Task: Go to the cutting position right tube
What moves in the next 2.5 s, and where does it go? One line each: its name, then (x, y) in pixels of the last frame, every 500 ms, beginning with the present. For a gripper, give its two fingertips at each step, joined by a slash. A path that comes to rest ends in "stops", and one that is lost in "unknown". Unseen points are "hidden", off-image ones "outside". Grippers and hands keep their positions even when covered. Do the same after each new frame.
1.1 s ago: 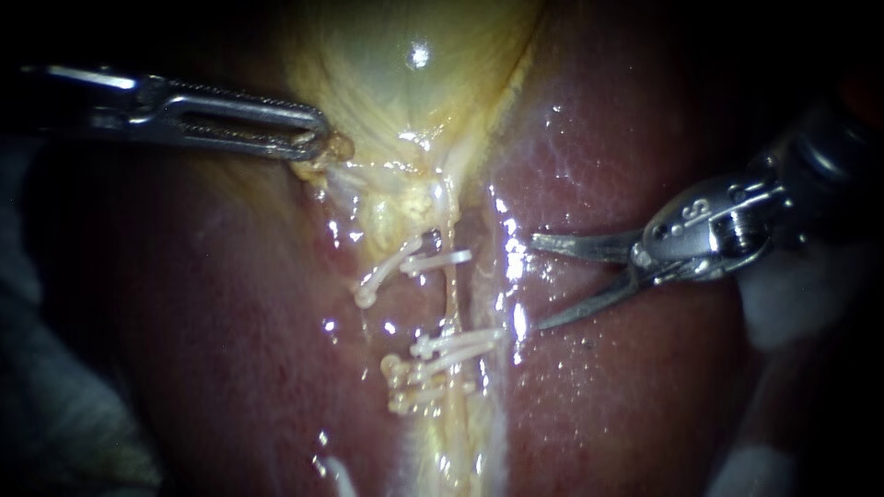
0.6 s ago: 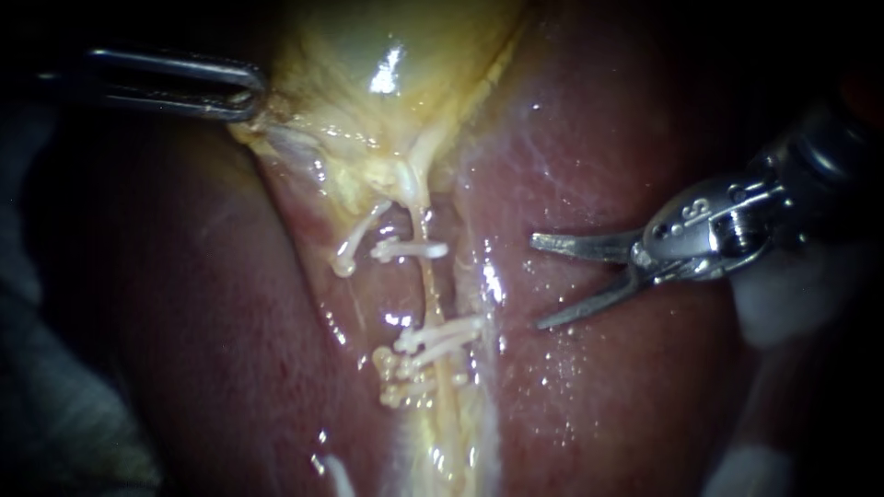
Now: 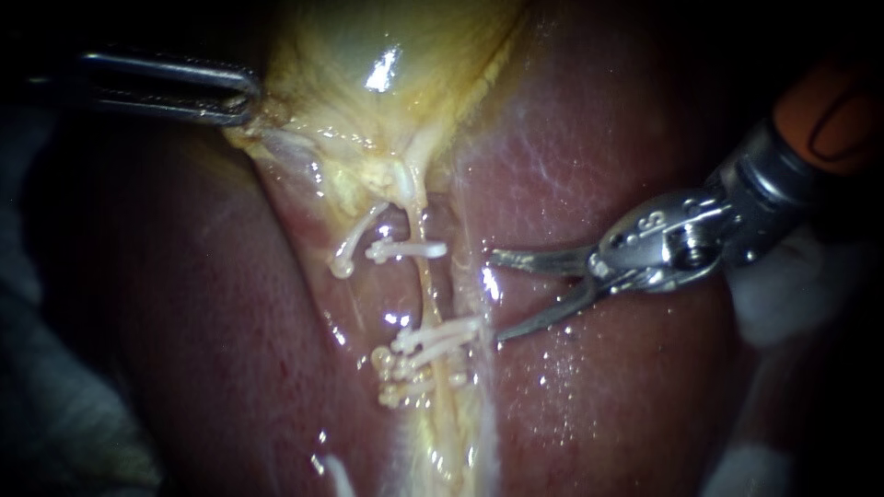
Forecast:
thin tube with white clips: (428, 293) (428, 293) (428, 293) (421, 295) (406, 297) (411, 297)
right gripper: (490, 257)/(495, 340) (444, 267)/(445, 337) (398, 276)/(399, 337) (358, 283)/(372, 343) (325, 290)/(344, 350) (322, 292)/(345, 354)

